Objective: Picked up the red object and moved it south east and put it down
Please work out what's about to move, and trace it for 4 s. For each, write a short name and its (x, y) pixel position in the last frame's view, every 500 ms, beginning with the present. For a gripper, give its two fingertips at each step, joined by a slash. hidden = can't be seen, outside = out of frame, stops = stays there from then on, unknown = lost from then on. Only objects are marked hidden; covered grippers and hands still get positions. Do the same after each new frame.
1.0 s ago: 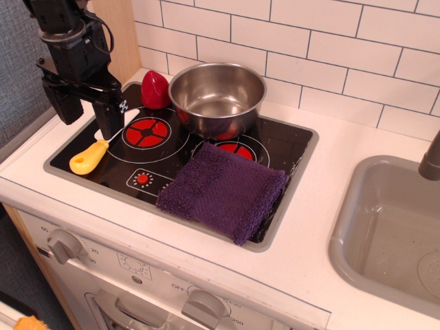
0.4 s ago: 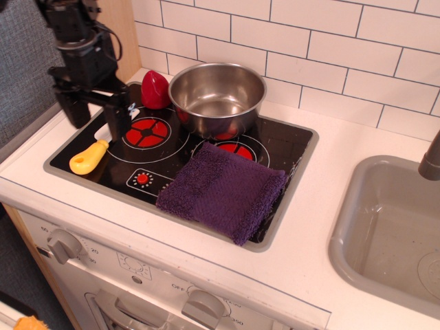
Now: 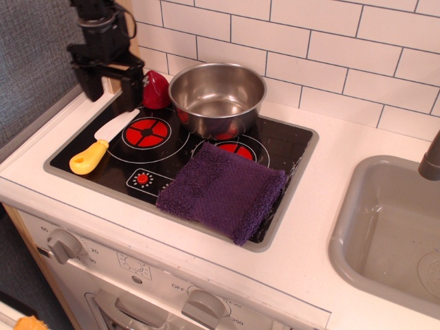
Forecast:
red toy pepper: (156, 91) (156, 91) (156, 91) (181, 87) (207, 82) (214, 147) (223, 171) (227, 178) (228, 179)
black robot gripper: (95, 98)/(133, 107) (115, 96)/(150, 104) (136, 93)/(167, 100) (161, 87)/(193, 98) (185, 81)/(219, 96) (191, 145)/(225, 162) (199, 166)/(232, 187) (199, 170)/(235, 196) (192, 150)/(232, 175)

